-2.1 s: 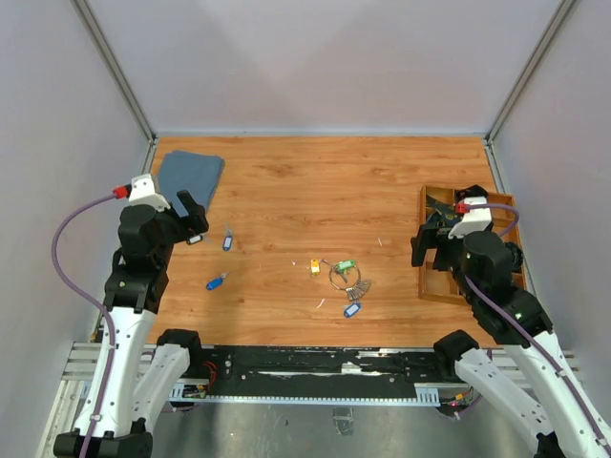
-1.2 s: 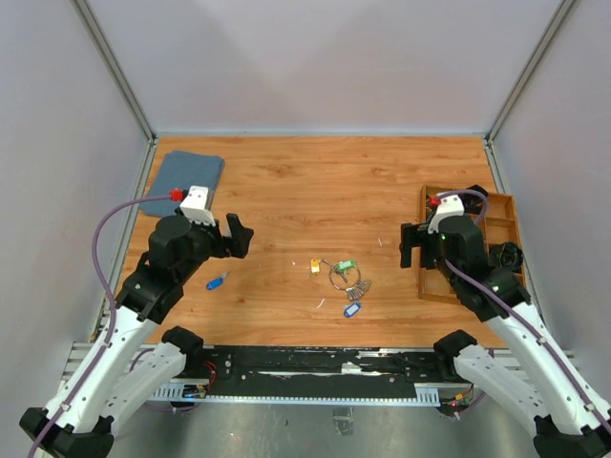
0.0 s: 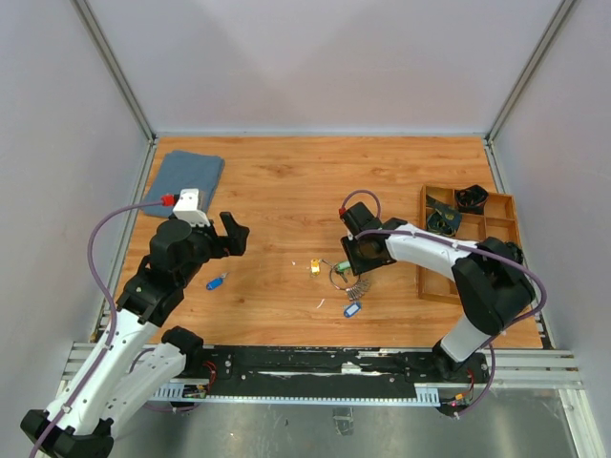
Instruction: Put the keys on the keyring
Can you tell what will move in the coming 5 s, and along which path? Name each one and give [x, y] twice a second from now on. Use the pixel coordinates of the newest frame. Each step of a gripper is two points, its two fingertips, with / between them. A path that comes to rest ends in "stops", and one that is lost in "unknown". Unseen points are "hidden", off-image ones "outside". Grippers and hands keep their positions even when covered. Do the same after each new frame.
metal keyring with tagged keys: [350, 285] [353, 279] [361, 261] [376, 258] [378, 267] stops
robot's left gripper: [215, 228]/[247, 227] [214, 228]/[246, 227] [217, 227]/[249, 227] [240, 221]/[269, 225] [252, 223]/[278, 228] [247, 225]/[274, 229] [246, 229]/[273, 233] stops
robot's right gripper: [355, 273]/[364, 270] [357, 271]/[359, 271] [377, 247]/[378, 247] [385, 236]/[385, 236] [372, 241]/[375, 240] [382, 256]/[390, 253] [388, 288]/[399, 286] [384, 288]/[392, 288] [386, 277]/[391, 277] [374, 283]/[378, 283] [374, 284]/[377, 284]

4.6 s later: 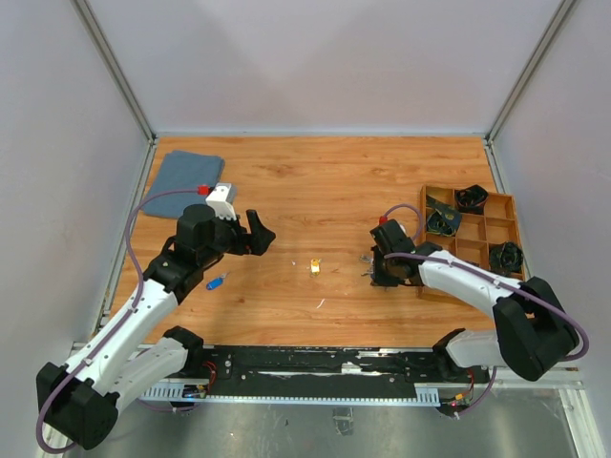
metal keyring with tagged keys: [381, 270] [381, 270] [379, 270] [375, 271] [363, 269] [346, 260] [334, 264] [330, 273] [329, 275] [330, 271] [331, 277]
robot's left gripper: [248, 231]/[275, 234] [248, 231]/[275, 235] [248, 231]/[275, 235] [248, 232]/[275, 235] [251, 226]/[278, 234] [288, 235]/[310, 257] [301, 230]/[327, 260] [311, 226]/[337, 256] [325, 233]/[340, 254] [337, 254]/[346, 274] [323, 246]/[339, 274]
robot's right gripper: [374, 283]/[377, 283] [373, 284]/[377, 284] [374, 284]/[378, 285] [385, 279]/[386, 279] [374, 268]/[375, 268] [350, 264]/[351, 264] [346, 249]/[346, 248] [346, 254]/[347, 253] [344, 260]/[344, 260] [344, 262]/[344, 262] [344, 267]/[344, 267]

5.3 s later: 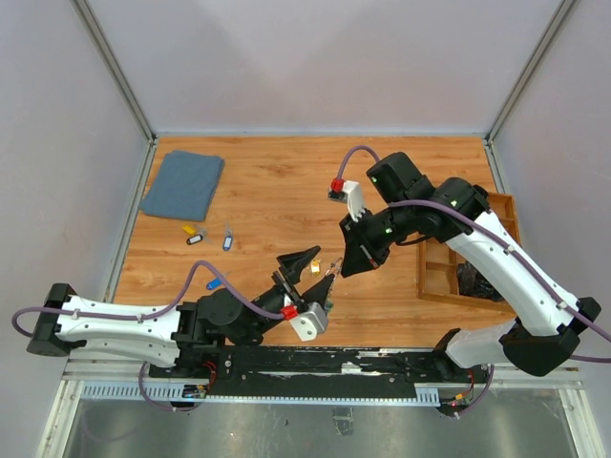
robot's left gripper: [322, 249]/[336, 275] [336, 262]/[344, 284] [343, 264]/[348, 279] [347, 268]/[349, 276] [348, 272]/[348, 274] [343, 267]/[344, 269] [337, 256]/[338, 258] [337, 257]/[338, 259] [336, 256]/[338, 258] [335, 254]/[336, 256] [332, 248]/[337, 255]
robot's right gripper: [343, 274]/[343, 273] [346, 278]/[347, 278] [346, 280]/[346, 280] [347, 282]/[347, 282] [348, 281]/[348, 280] [357, 260]/[365, 251] [342, 251]/[352, 243] [334, 253]/[340, 248] [333, 256]/[338, 252] stops

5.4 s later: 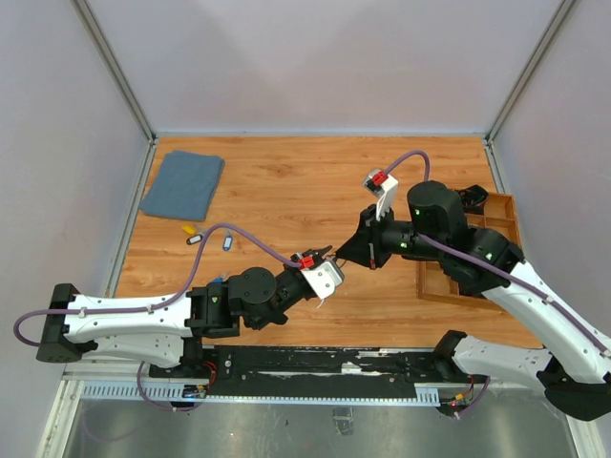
metal keyring with tagged keys: [329, 273] [330, 271] [330, 271] [331, 270] [331, 268] [332, 266] hidden hidden [267, 248] [258, 247] hidden
robot's left gripper: [332, 247]/[338, 255] [332, 248]/[336, 255] [333, 249]/[338, 256] [336, 252]/[336, 252] [334, 251]/[334, 251] [332, 246]/[332, 246] [310, 235]/[310, 235] [268, 213]/[268, 213] [260, 216]/[260, 216] [256, 219]/[256, 219] [256, 219]/[256, 219]
robot's right gripper: [337, 253]/[337, 252] [337, 252]/[338, 251] [337, 252]/[337, 251] [337, 251]/[337, 251] [341, 248]/[351, 241] [359, 240]/[383, 229] [359, 257]/[385, 246] [335, 280]/[349, 277] [317, 276]/[329, 280] [306, 272]/[317, 278] [311, 274]/[316, 277]

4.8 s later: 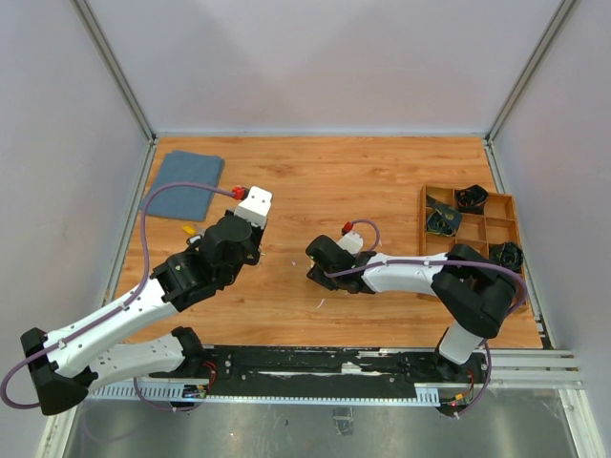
metal keyring with tagged keys: [256, 247] hidden hidden [270, 253] [284, 244] [306, 245] [310, 238] stops
key with yellow tag: [316, 266] [316, 266] [317, 265] [330, 260] [351, 251] [340, 232] [329, 225] [326, 219] [323, 215] [321, 212] [319, 212]
robot's left gripper: [256, 219]/[256, 219] [257, 220]/[257, 220] [260, 221]/[260, 221] [269, 224]/[269, 224] [287, 221]/[287, 221] [311, 216]/[311, 216] [314, 211]/[314, 211] [315, 204]/[315, 204] stops
robot's right gripper: [310, 274]/[316, 278] [312, 274]/[315, 275] [319, 270]/[320, 271] [336, 246]/[336, 246] [354, 242]/[355, 241] [343, 227]/[344, 226] [331, 219]/[331, 218] [326, 214]/[327, 213] [322, 209]/[322, 208] [323, 206]/[323, 205] [318, 209]/[319, 208]

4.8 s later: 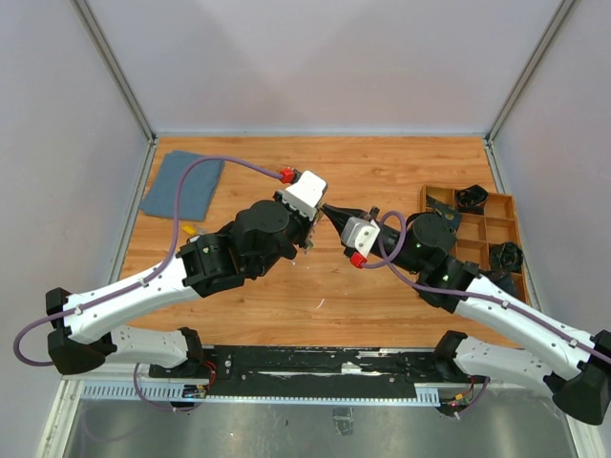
metal keyring with tagged keys: [309, 233] [311, 235] [312, 236] [313, 249] [314, 256] [315, 260] [317, 263] [315, 266] [311, 267] [314, 265] [316, 263]
key with yellow tag: [320, 212] [319, 212] [322, 208] [330, 228] [334, 236] [336, 240] hidden hidden hidden hidden hidden
robot's left gripper: [316, 206]/[316, 206] [316, 206]/[316, 206] [316, 207]/[316, 207] [321, 221]/[321, 221] [326, 233]/[326, 233] [328, 239]/[328, 239] [330, 246]/[330, 246] [328, 247]/[328, 247] [324, 243]/[324, 243] stops
robot's right gripper: [321, 207]/[321, 206] [320, 207]/[320, 206] [324, 200]/[325, 199] [333, 218]/[333, 217] [336, 226]/[336, 225] [337, 229]/[337, 228] [340, 223]/[341, 218] [354, 219]/[359, 210] [358, 222]/[373, 214] [334, 241]/[343, 240] [331, 232]/[338, 232]

